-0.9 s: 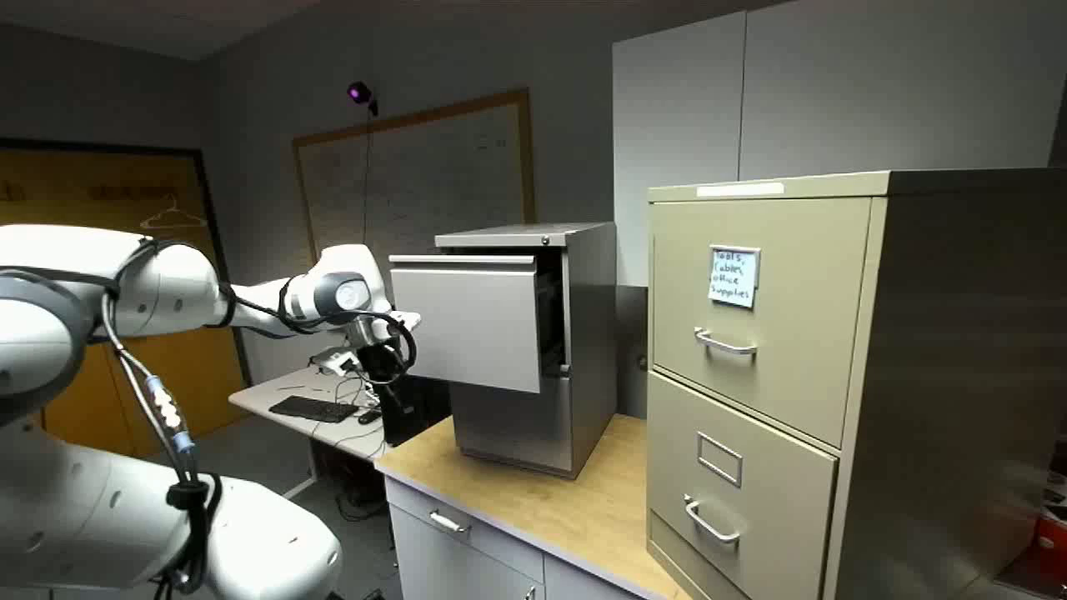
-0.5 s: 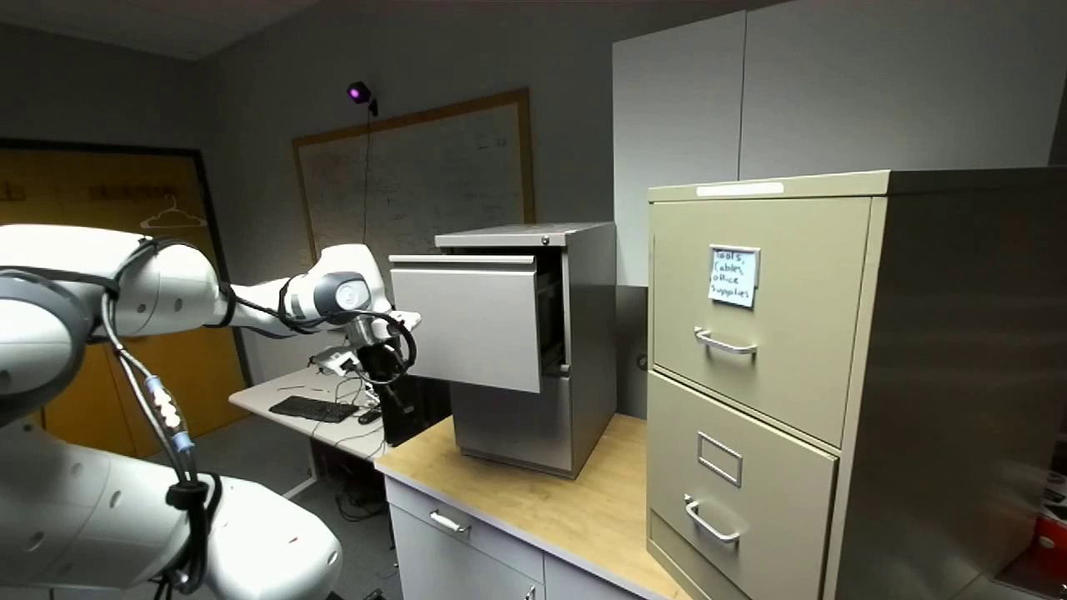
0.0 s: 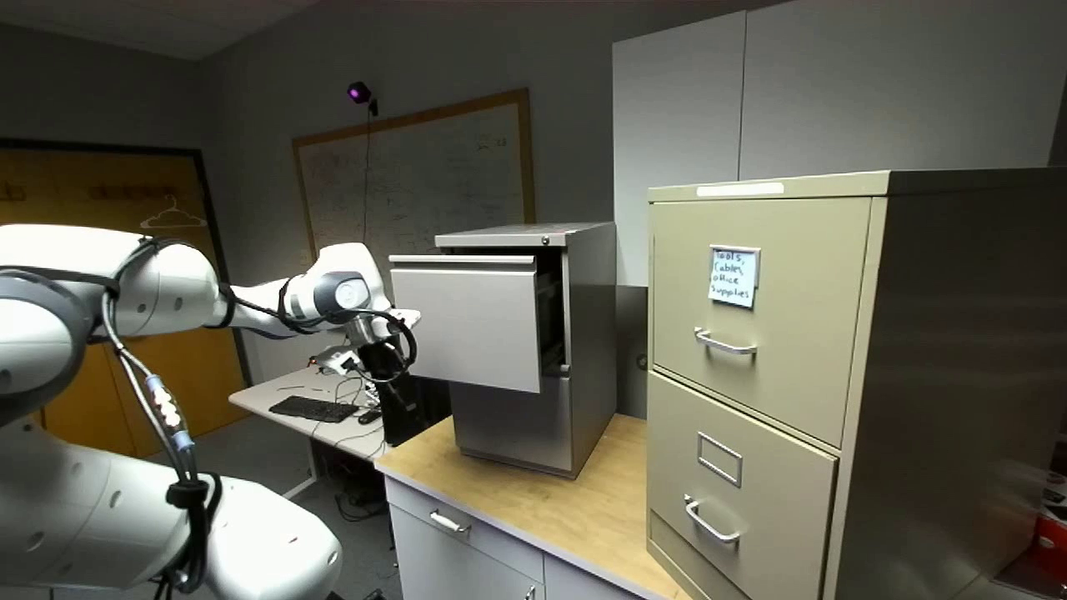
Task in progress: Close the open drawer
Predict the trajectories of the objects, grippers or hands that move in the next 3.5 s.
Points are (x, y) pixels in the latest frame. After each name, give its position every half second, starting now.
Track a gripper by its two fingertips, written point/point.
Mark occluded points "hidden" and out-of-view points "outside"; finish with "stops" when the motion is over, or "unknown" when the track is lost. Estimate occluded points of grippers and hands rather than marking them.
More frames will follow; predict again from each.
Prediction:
gray cabinet drawer: (473, 320) (473, 320) (473, 320) (473, 320) (474, 320) (477, 319) (486, 314) (495, 310)
gripper: (414, 417)/(397, 407) (419, 375)/(405, 368) (414, 313)/(406, 310) (406, 269)/(406, 269) (421, 259)/(420, 259) (429, 255)/(429, 255) (443, 252)/(443, 252) (465, 267)/(465, 266)

